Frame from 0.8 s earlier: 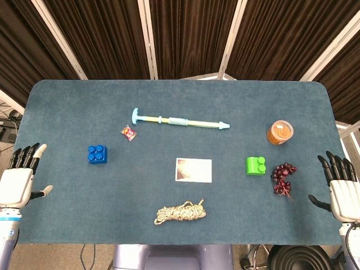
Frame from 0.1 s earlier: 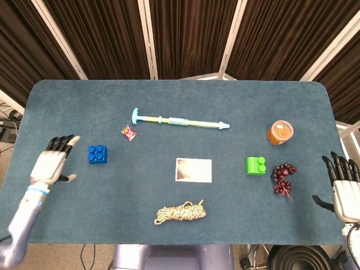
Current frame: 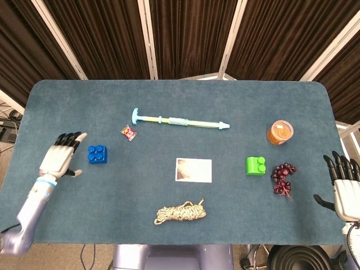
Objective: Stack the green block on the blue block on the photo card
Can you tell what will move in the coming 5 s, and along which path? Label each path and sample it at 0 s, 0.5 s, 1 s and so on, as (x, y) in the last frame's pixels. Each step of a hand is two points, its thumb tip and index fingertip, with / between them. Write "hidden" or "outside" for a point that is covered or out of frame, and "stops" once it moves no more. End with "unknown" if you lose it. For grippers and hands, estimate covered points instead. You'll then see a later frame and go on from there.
blue block: (97, 154) (97, 154) (128, 154) (160, 158) (185, 166) stops
left robot hand: (81, 171)/(86, 134) (94, 166)/(100, 138) (124, 165)/(131, 141) (155, 168)/(164, 146) (176, 171)/(188, 146) (157, 153)/(170, 116) (102, 163)/(104, 123) (67, 172)/(62, 130) (62, 173)/(57, 131) (64, 172)/(61, 132) (64, 172)/(62, 131)
right robot hand: (314, 195)/(325, 156) (317, 194)/(326, 155) (319, 192)/(330, 154) (323, 191)/(335, 152) (327, 190)/(341, 152) (324, 192)/(337, 153) (292, 182)/(293, 150) (263, 177)/(256, 145) (253, 177)/(247, 144) (257, 176)/(253, 150) (254, 173)/(250, 150)

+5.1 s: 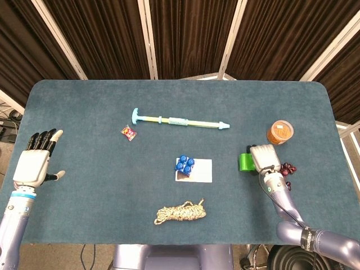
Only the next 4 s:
green block: (249, 162) (216, 154) (193, 161) (183, 165) stops
left robot hand: (64, 172)/(62, 131) (62, 172)/(59, 131) (57, 171)/(52, 130) (57, 170)/(53, 130) (57, 169)/(52, 130) (56, 169)/(52, 129) (56, 169)/(52, 129) (58, 170)/(54, 129) (57, 174)/(54, 132)
right robot hand: (253, 172)/(249, 150) (224, 165)/(212, 142) (201, 168)/(183, 152) (192, 169)/(170, 158) (193, 170)/(171, 158) (193, 170)/(171, 158) (192, 172)/(166, 157) (194, 165)/(168, 147) (249, 164)/(230, 132)

